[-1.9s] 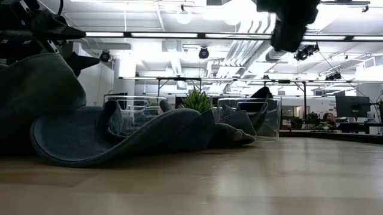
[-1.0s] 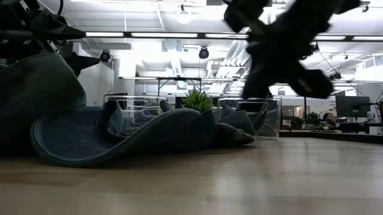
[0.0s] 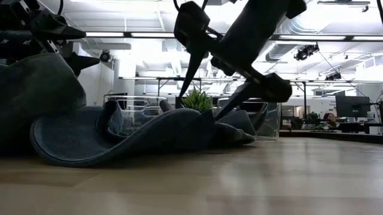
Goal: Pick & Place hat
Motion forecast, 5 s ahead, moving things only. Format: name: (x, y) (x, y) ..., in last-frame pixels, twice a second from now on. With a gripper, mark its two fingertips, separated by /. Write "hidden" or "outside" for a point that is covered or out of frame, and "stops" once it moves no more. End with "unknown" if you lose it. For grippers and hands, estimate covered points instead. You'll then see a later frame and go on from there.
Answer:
blue denim cap: (123, 134) (123, 134) (123, 134) (123, 134) (121, 135) (118, 135) (117, 127) (127, 146) (137, 109) (147, 72) (157, 35)
grey cap: (207, 126) (207, 126) (207, 126) (207, 126) (207, 126) (207, 126) (206, 126) (205, 127) (197, 127) (190, 128) (183, 128)
olive green cap: (37, 105) (37, 105) (37, 105) (37, 105) (37, 104) (35, 103) (32, 101) (27, 133) (29, 132) (32, 131) (34, 130)
robot's right gripper: (180, 98)/(212, 121) (166, 119)/(200, 141) (174, 129)/(201, 145) (180, 132)/(194, 141) (186, 136)/(188, 137) (186, 133)/(187, 134) (188, 117)/(189, 118) (198, 118)/(199, 119) (194, 86)/(195, 87) (185, 20)/(185, 21) outside/(183, 0)

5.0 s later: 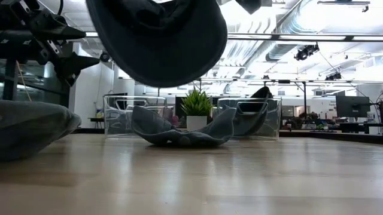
blue denim cap: (157, 35) (209, 38) (244, 37) (268, 36) (256, 45) (242, 55) (239, 69) (243, 84) (247, 99) (247, 107) (247, 110)
robot's right gripper: outside/(183, 0) (227, 11)/(227, 12) (259, 13)/(259, 14) (281, 20)/(281, 21) (273, 26)/(273, 26) (257, 38)/(257, 38) (255, 56)/(255, 56) (267, 67)/(267, 67) (268, 81)/(269, 81) (267, 97)/(268, 98) (266, 106)/(266, 106)

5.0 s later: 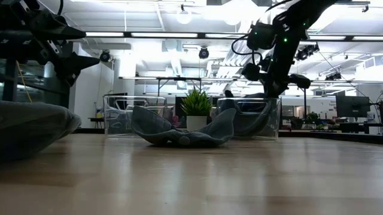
robot's right gripper: (266, 106)/(266, 106) (259, 104)/(259, 104) (257, 108)/(260, 108) (258, 103)/(264, 101) (267, 95)/(272, 94) (264, 82)/(268, 82) (246, 92)/(246, 92) (239, 102)/(239, 102) (241, 121)/(241, 121) (240, 132)/(240, 132) (240, 118)/(240, 118)

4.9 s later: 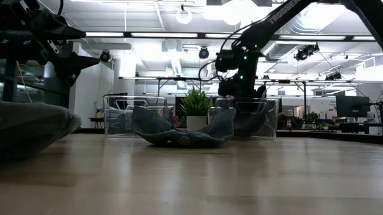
robot's right gripper: (239, 121)/(239, 121) (238, 93)/(238, 93) (243, 53)/(243, 53) (278, 43)/(278, 43) (283, 65)/(283, 65) (262, 87)/(262, 87) (240, 98)/(243, 102) (217, 107)/(235, 124) (222, 117)/(242, 132) (208, 122)/(229, 136) (190, 129)/(212, 142)

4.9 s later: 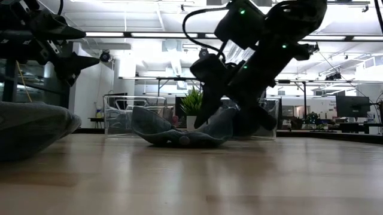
grey cap: (183, 128) (178, 129) (175, 126) (188, 109) (218, 80) (240, 58) (229, 64) (224, 66) (223, 65) (218, 64) (205, 62)
robot's left gripper: (98, 60)/(86, 37) (98, 60)/(86, 37) (98, 60)/(86, 37) (98, 60)/(86, 37) (98, 60)/(86, 37) (98, 60)/(86, 37) (98, 60)/(87, 37) (98, 60)/(87, 37) (100, 63)/(92, 41) (102, 65)/(95, 45) (104, 67)/(97, 49)
robot's right gripper: (194, 128)/(216, 140) (196, 136)/(212, 146) (204, 144)/(204, 144) (227, 95)/(227, 95) (256, 51)/(256, 51) (257, 41)/(257, 41) (244, 51)/(244, 51) (240, 51)/(240, 51) (240, 51)/(240, 51) (235, 51)/(235, 51) (224, 49)/(224, 49)

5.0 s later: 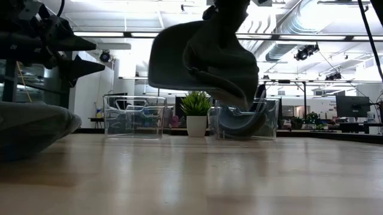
grey cap: (205, 62) (193, 59) (185, 57) (181, 56) (180, 55) (180, 54) (181, 53) (183, 45) (186, 36) (186, 25) (175, 15)
robot's left gripper: (104, 67)/(97, 49) (122, 62)/(118, 46) (150, 59)/(148, 42) (166, 54)/(165, 37) (165, 48)/(165, 47) (165, 48)/(165, 48) (165, 49)/(165, 49) (165, 49)/(165, 49) (167, 48)/(167, 48) (169, 27)/(169, 27) (161, 20)/(161, 20)
robot's right gripper: (224, 49)/(224, 49) (207, 44)/(207, 44) (207, 45)/(207, 45) (203, 43)/(203, 43) (203, 43)/(203, 43) (203, 43)/(203, 43) (204, 43)/(203, 44) (207, 32)/(205, 35) (229, 0)/(228, 8) (243, 13)/(247, 18) (215, 8)/(224, 20)

